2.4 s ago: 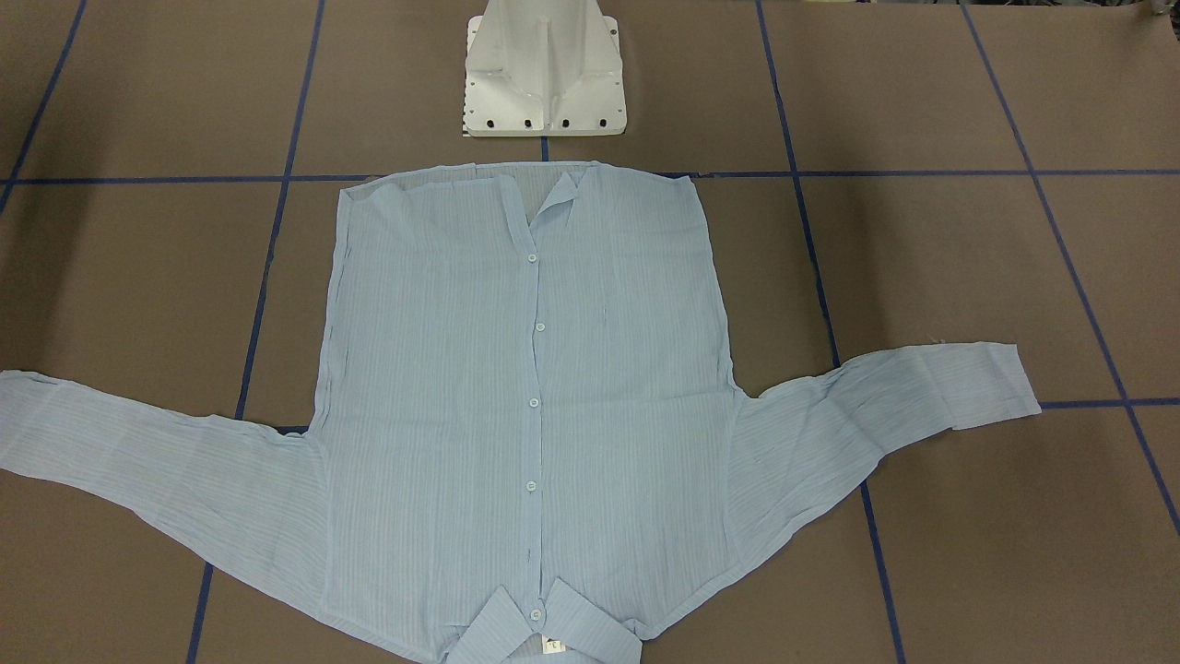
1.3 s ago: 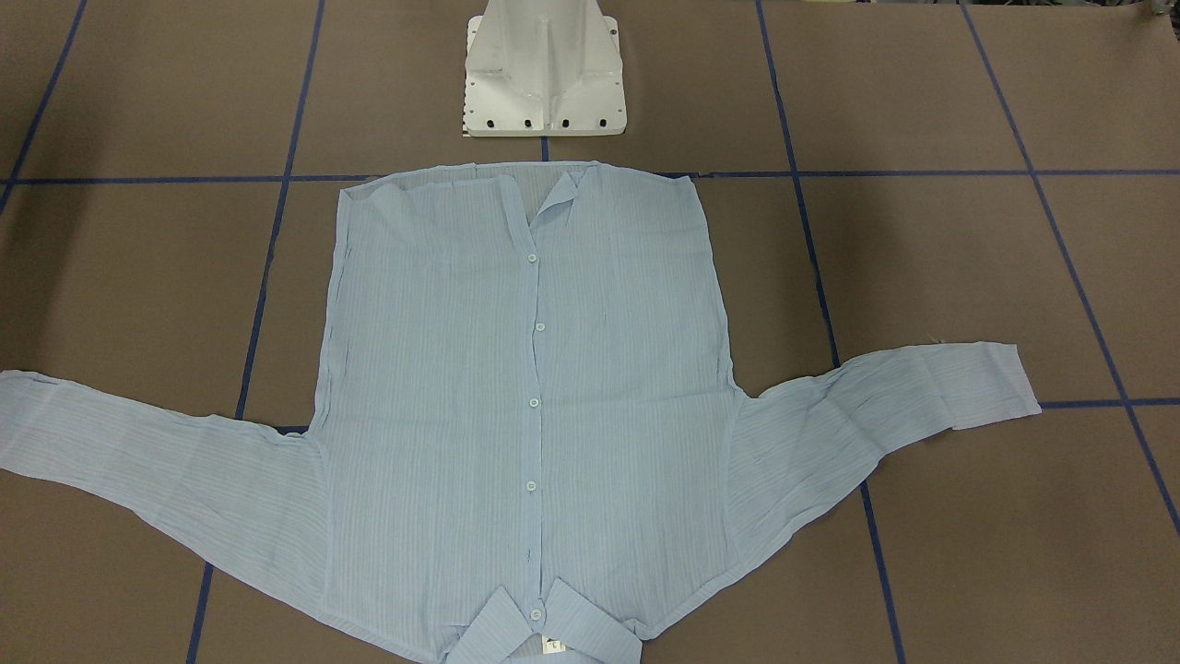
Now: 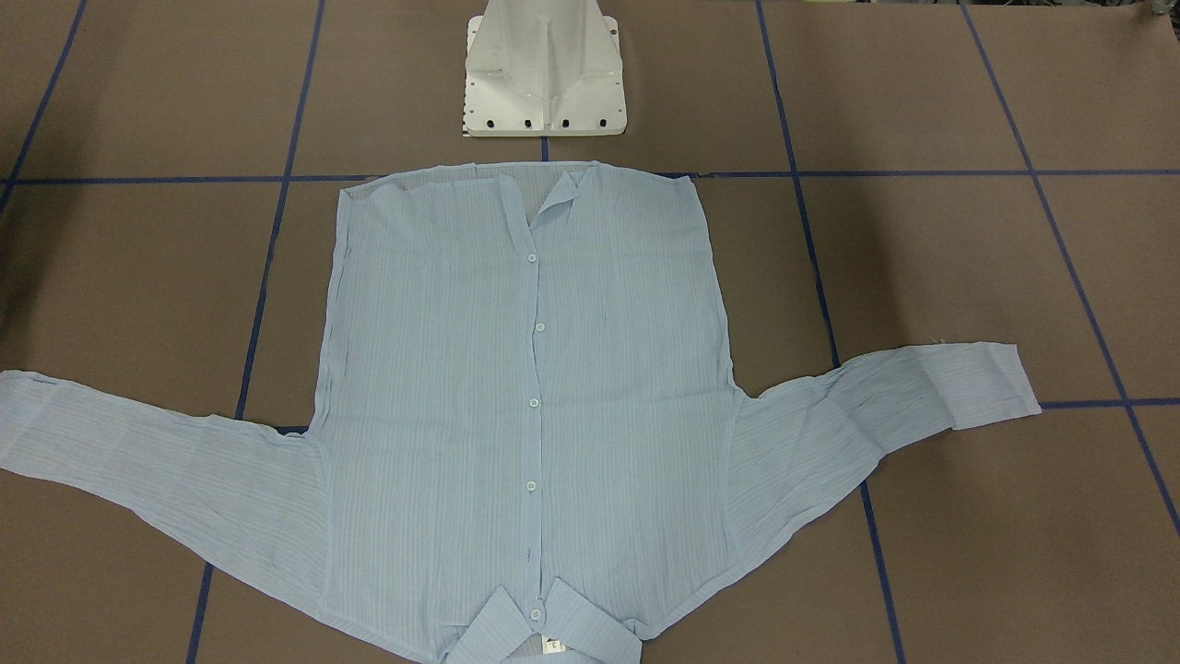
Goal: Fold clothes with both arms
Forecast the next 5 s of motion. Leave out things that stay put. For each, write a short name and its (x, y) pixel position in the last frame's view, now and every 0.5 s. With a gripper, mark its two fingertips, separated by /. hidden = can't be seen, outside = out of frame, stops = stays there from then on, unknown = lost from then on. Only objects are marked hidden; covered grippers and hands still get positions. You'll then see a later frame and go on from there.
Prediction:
light blue button-up shirt: (516, 422) (516, 422) (516, 422) (516, 422) (516, 422) (516, 422) (517, 422) (518, 422) (527, 422) (540, 422) (553, 420)
robot's right gripper: outside outside outside outside outside outside outside outside (40, 437)/(40, 437) (227, 412)/(227, 412) (394, 390)/(394, 390)

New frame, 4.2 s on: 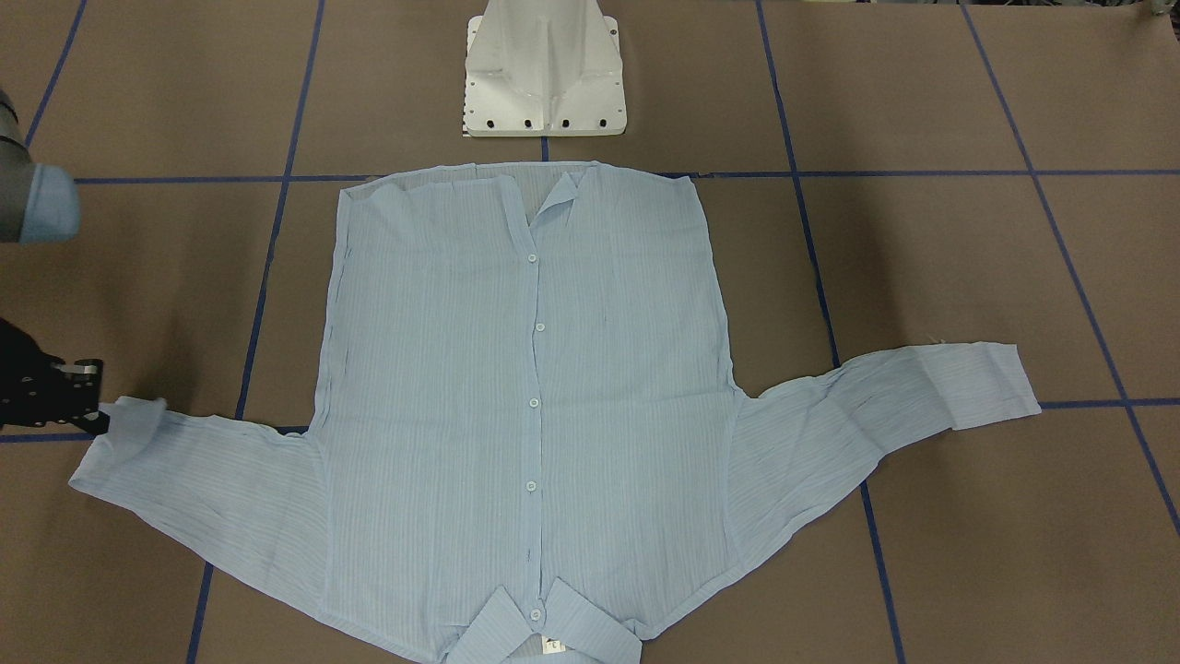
light blue button-up shirt: (533, 422) (545, 421) (558, 419) (565, 418) stops
robot's left gripper: outside outside outside outside outside outside outside outside (1125, 369)/(1066, 368) (1045, 350)/(995, 359) (1032, 349)/(987, 359)
robot's right gripper: (110, 426)/(109, 427) (306, 404)/(306, 404) (449, 386)/(449, 386) (564, 422)/(563, 422) (610, 464)/(610, 464) (656, 468)/(656, 468) (688, 460)/(648, 465) (695, 437)/(618, 449) (609, 403)/(528, 408) (501, 368)/(419, 377) (487, 361)/(404, 371)

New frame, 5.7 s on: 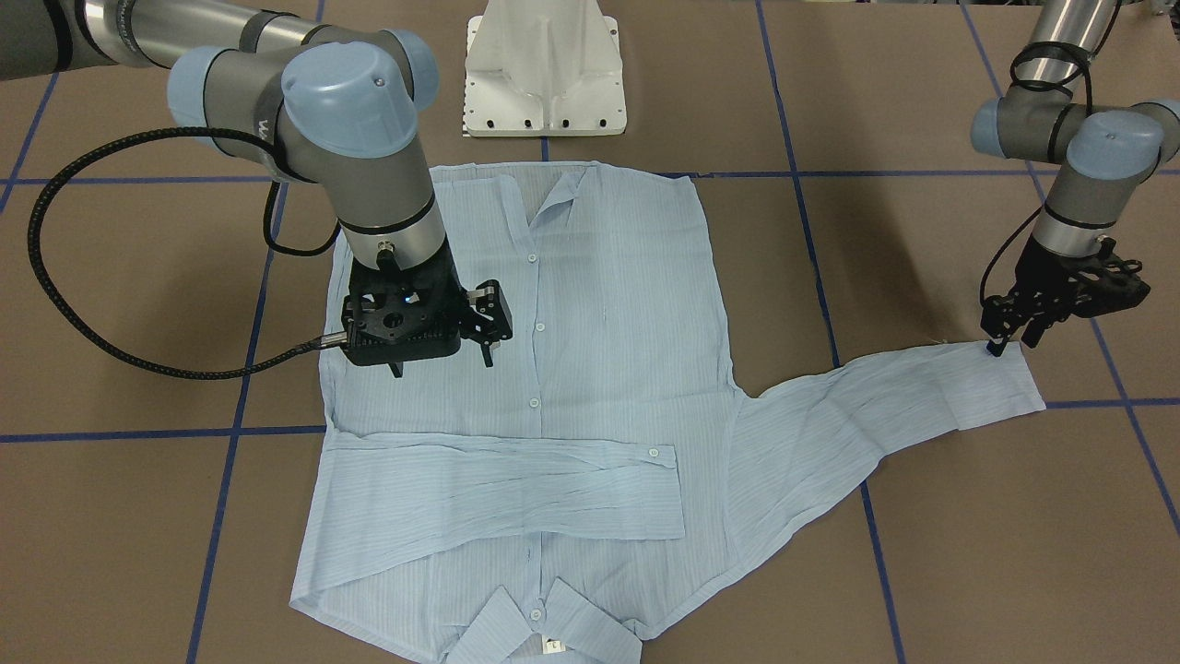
light blue button-up shirt: (570, 415) (570, 415) (569, 415) (568, 414) (555, 412) (536, 411) stops
robot's left gripper: (1026, 346)/(991, 354) (1016, 350)/(999, 354) (1005, 352)/(1005, 352) (982, 340)/(981, 340) (886, 353)/(885, 354) (663, 359)/(662, 359) (501, 346)/(501, 346) (489, 376)/(488, 376) (422, 353)/(410, 357) (460, 316)/(404, 319) (559, 272)/(497, 270)
robot's right gripper: (486, 362)/(404, 371) (485, 362)/(403, 371) (475, 362)/(393, 371) (412, 359)/(330, 369) (302, 359)/(218, 374) (174, 351)/(88, 371) (150, 342)/(65, 362) (152, 345)/(69, 367) (157, 362)/(78, 386) (165, 362)/(86, 387) (211, 346)/(137, 366)

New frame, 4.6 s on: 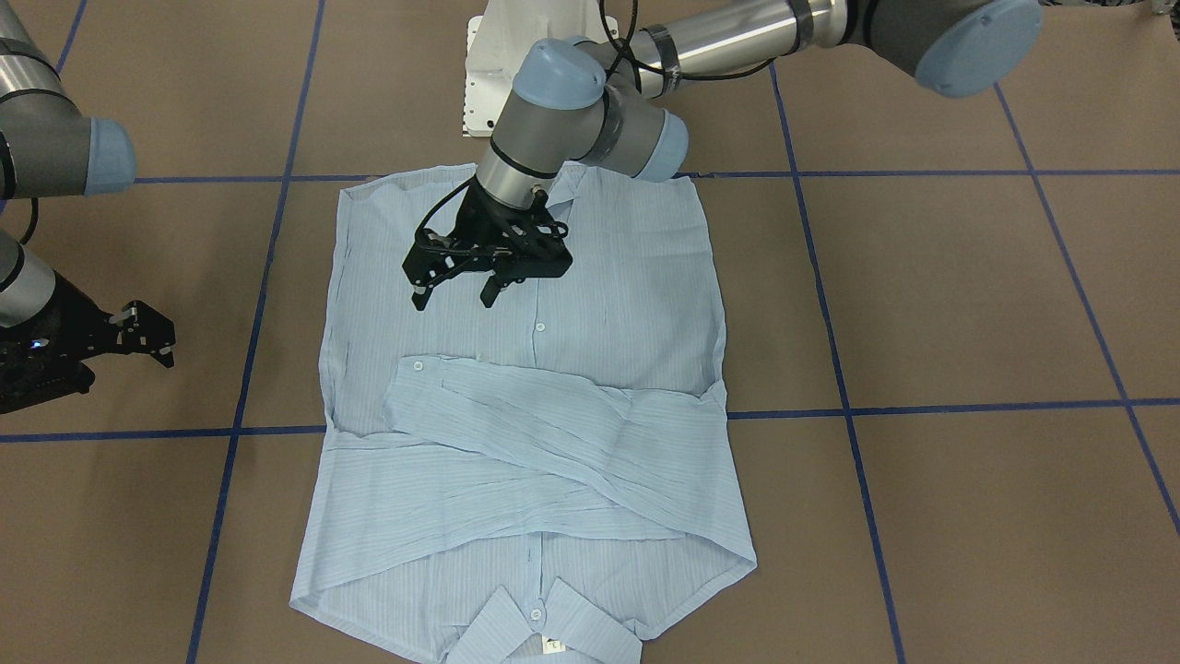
robot's left gripper: (482, 305)/(420, 306) (591, 260)/(529, 257) (676, 221)/(614, 216) (697, 207)/(635, 202) (695, 205)/(634, 200) (694, 208)/(636, 203) (695, 209)/(636, 205) (695, 209)/(636, 205) (698, 211)/(640, 208) (715, 203)/(659, 204) (721, 175)/(670, 180)
robot's right gripper: (169, 361)/(90, 385) (236, 335)/(165, 354) (316, 262)/(254, 277) (368, 208)/(310, 216) (367, 197)/(316, 202) (353, 199)/(332, 201) (352, 198)/(332, 199) (350, 198)/(338, 199) (355, 189)/(355, 189) (362, 179)/(362, 179) (364, 177)/(364, 177)

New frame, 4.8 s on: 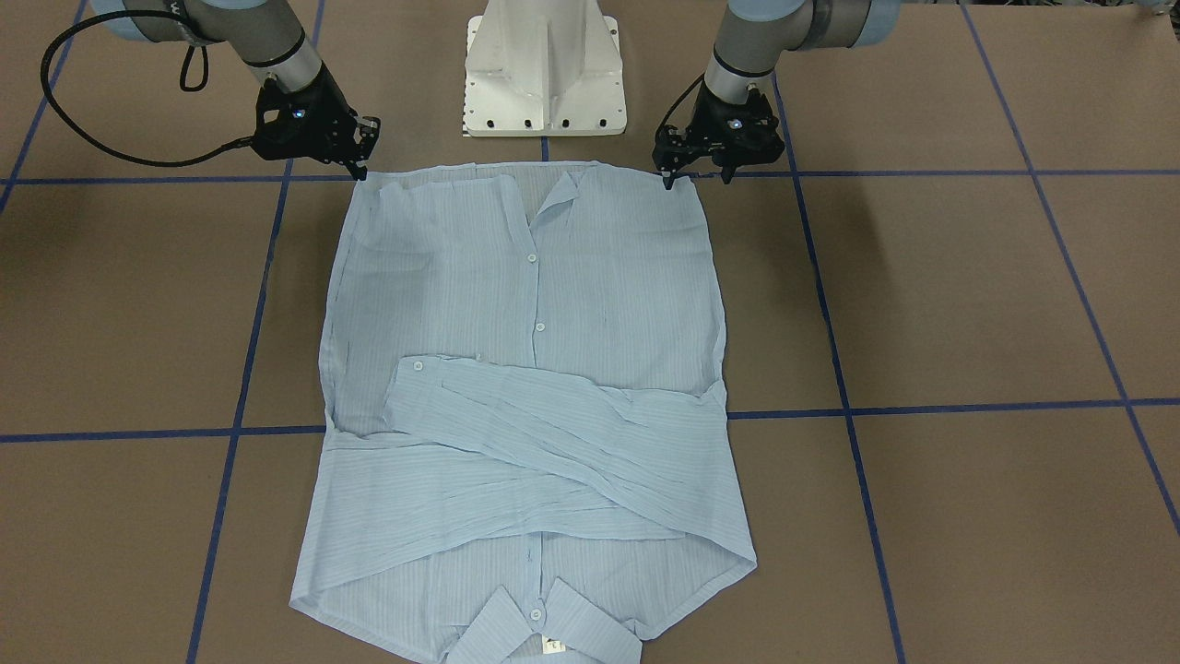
robot's left gripper: (719, 184)/(666, 188) (718, 170)/(669, 175) (709, 170)/(665, 174) (707, 179)/(666, 184) (703, 188)/(668, 192) (700, 189)/(668, 193) (694, 191)/(670, 194) (682, 192)/(677, 193) (679, 191)/(678, 191) (689, 196)/(689, 196) (696, 199)/(696, 199)
robot's right gripper: (363, 178)/(363, 178) (363, 178)/(363, 178) (361, 179)/(361, 179) (358, 180)/(358, 180) (357, 181)/(357, 181) (356, 182)/(356, 182) (354, 183)/(353, 183) (351, 184)/(351, 184) (349, 186)/(349, 186) (344, 189)/(344, 189) (326, 200)/(326, 200)

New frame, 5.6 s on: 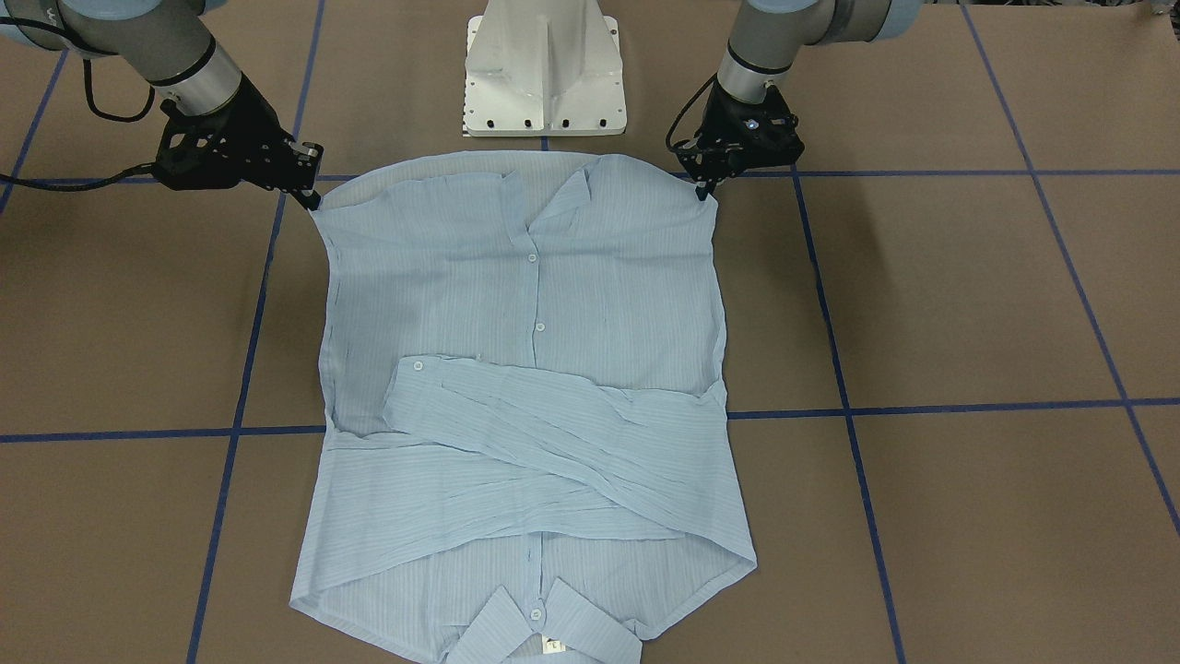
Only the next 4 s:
light blue button-up shirt: (525, 406) (525, 409) (524, 412) (524, 427) (524, 456) (524, 477) (524, 490) (524, 497) (524, 503)
robot's left gripper: (701, 199)/(700, 199) (702, 194)/(701, 194) (698, 188)/(697, 188) (699, 195)/(699, 195) (715, 254)/(715, 254) (709, 327)/(709, 327) (738, 386)/(738, 386) (731, 439)/(731, 439) (758, 495)/(758, 495)
robot's right gripper: (315, 207)/(315, 207) (314, 208)/(314, 208) (306, 211)/(306, 211) (307, 234)/(307, 234) (294, 290)/(294, 290) (276, 364)/(276, 364) (260, 414)/(260, 414) (253, 465)/(253, 465) (252, 518)/(252, 518)

